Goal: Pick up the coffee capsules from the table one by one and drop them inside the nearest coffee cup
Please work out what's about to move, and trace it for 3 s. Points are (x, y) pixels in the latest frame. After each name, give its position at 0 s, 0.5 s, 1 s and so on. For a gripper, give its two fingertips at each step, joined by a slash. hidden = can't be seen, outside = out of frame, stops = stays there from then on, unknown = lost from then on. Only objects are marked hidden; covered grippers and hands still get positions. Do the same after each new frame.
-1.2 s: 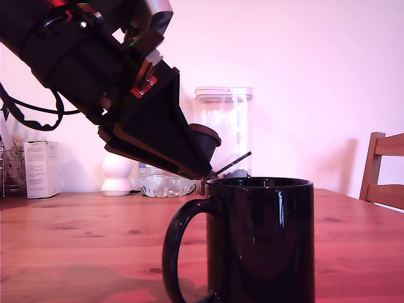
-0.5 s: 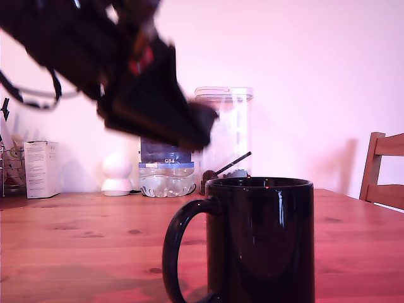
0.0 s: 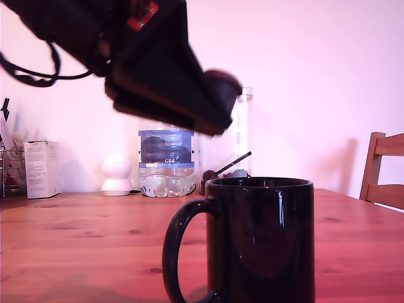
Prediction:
dark coffee capsule: (218, 93) (236, 117) (253, 141) (263, 155) hidden hidden hidden
black robot gripper: (227, 128)/(216, 133) (239, 150)/(227, 152) (251, 172)/(239, 171) (261, 184)/(244, 183) (265, 173)/(241, 172) (263, 125)/(246, 125) (260, 78)/(251, 77)

